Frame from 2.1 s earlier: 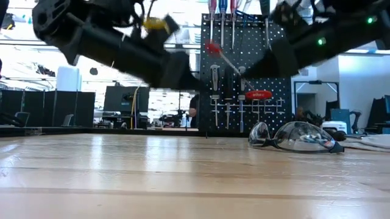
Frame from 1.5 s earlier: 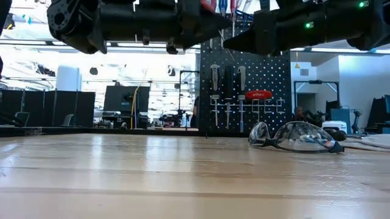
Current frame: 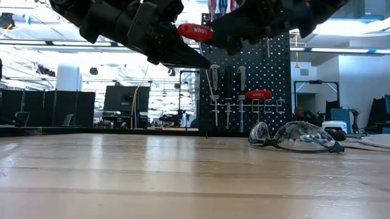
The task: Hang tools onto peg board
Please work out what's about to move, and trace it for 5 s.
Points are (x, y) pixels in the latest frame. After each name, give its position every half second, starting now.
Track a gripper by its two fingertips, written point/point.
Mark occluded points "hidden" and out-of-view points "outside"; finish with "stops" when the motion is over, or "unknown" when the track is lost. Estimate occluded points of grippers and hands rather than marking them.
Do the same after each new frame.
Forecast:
red T-handle hex key: (199, 50) (214, 59) (229, 69) (248, 74) (268, 70) (267, 85) (266, 97) (266, 101) (266, 105) stops
robot's left gripper: (208, 65)/(208, 65) (208, 67)/(208, 67) (203, 71)/(203, 71) (174, 77)/(173, 77) (175, 79)/(174, 78) (176, 77)/(176, 76) (176, 77)/(176, 76) (176, 77)/(176, 76) (176, 77)/(176, 76) (176, 77)/(176, 76) (172, 82)/(172, 82)
robot's right gripper: (214, 26)/(205, 40) (206, 31)/(202, 36) (211, 35)/(209, 37) (257, 55)/(258, 55) (278, 55)/(280, 55) (269, 72)/(271, 73) (268, 90)/(270, 91) (269, 93)/(274, 93) (282, 80)/(289, 82) (298, 79)/(301, 83) (321, 81)/(321, 81)

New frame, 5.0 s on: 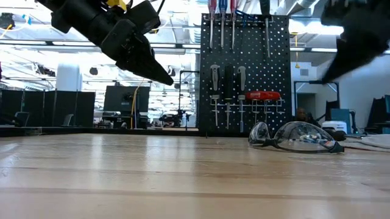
black-handled screwdriver: (339, 136) (339, 136) (339, 136) (339, 136) (337, 134) (319, 114) (280, 68) (263, 5) hidden (256, 3) (253, 15)
robot's left gripper: (172, 82)/(172, 82) (171, 83)/(171, 83) (170, 82)/(169, 81) (170, 82)/(169, 81) (170, 82)/(169, 81) (170, 82)/(169, 81) (178, 71)/(178, 70) (240, 32)/(243, 27) (260, 22)/(265, 12) (262, 10)/(263, 8) (254, 48)/(254, 48)
robot's right gripper: (321, 81)/(321, 81) (337, 100)/(345, 98) (317, 118)/(338, 118) (320, 137)/(337, 133) (325, 142)/(333, 140) (293, 107)/(299, 108) (269, 57)/(273, 59) outside outside outside outside

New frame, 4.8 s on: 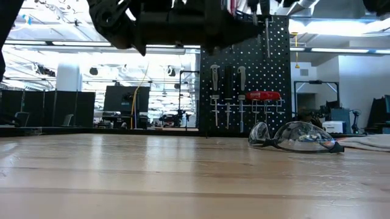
black-handled screwdriver: (254, 10) (252, 23) (251, 25) (277, 32) (295, 63) (282, 67) (276, 67) (280, 61) (282, 69) (283, 69) (281, 81)
robot's left gripper: (261, 30)/(261, 30) (253, 48)/(253, 48) (252, 50)/(252, 50) (235, 92)/(238, 92) (219, 115)/(220, 116) stops
robot's right gripper: outside outside outside (271, 10)/(274, 13) (289, 45)/(294, 45) (273, 56)/(278, 56) (268, 62)/(273, 62) (275, 51)/(279, 51) (276, 63)/(281, 63) (280, 52)/(285, 53) (274, 71)/(279, 71)

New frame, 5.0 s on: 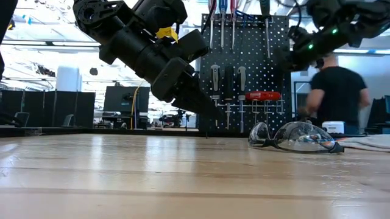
black-handled screwdriver: (281, 81) (280, 92) stops
clear safety glasses: (296, 137) (296, 137) (296, 137) (296, 137) (295, 137) (293, 137) (288, 140) (288, 140) (288, 140) (276, 138) (254, 102)
robot's left gripper: (219, 116)/(219, 117) (219, 116)/(219, 117) (219, 116)/(219, 117) (217, 118)/(217, 120) (230, 113)/(228, 115) (259, 132)/(260, 135) (244, 142)/(246, 147) (229, 140)/(228, 147) (223, 141)/(223, 148) (213, 130)/(212, 137) (180, 105)/(181, 111)
robot's right gripper: (274, 71)/(279, 71) (273, 84)/(279, 83) (274, 78)/(283, 77) (276, 54)/(283, 55) (295, 83)/(298, 89) (314, 146)/(316, 146) (306, 111)/(306, 112) (305, 136)/(303, 130) (284, 132)/(281, 132) (275, 144)/(272, 143) (271, 120)/(271, 120)

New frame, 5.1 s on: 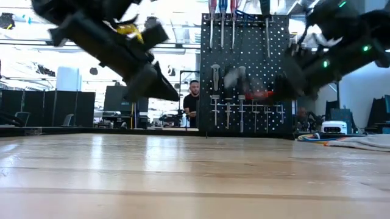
clear safety glasses: (247, 84) (245, 2) hidden hidden hidden hidden (212, 1) (225, 6) (222, 12) (220, 10) (221, 8)
robot's left gripper: (177, 96)/(179, 101) (194, 39)/(197, 41) outside outside outside outside outside (213, 22)/(213, 22) (209, 23)/(210, 23) (210, 18)/(210, 18) (210, 19)/(211, 18)
robot's right gripper: (264, 104)/(265, 104) (241, 8)/(241, 9) outside outside outside outside/(247, 3) (225, 4)/(223, 14) (239, 12)/(242, 13) (213, 35)/(222, 35) (206, 36)/(213, 38) (209, 37)/(210, 37)

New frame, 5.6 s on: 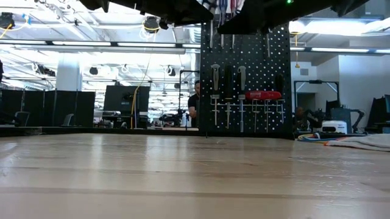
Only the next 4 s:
clear safety glasses: (223, 6) (223, 12) (220, 14) (219, 12) (227, 11) (242, 10) (242, 8) (232, 11) (227, 12)
robot's left gripper: (210, 18)/(213, 16) (211, 21)/(211, 21) (209, 23)/(210, 23) (209, 22)/(209, 22) (208, 25)/(212, 23) (205, 17)/(208, 15) (212, 8)/(214, 7) (225, 9)/(229, 9) (227, 11)/(227, 11)
robot's right gripper: (220, 31)/(220, 31) (221, 37)/(223, 38) (209, 37)/(219, 35) (207, 38)/(210, 37) (214, 33)/(214, 33) (240, 28)/(240, 28) (243, 30)/(243, 31) (223, 31)/(223, 31) (221, 29)/(222, 30)

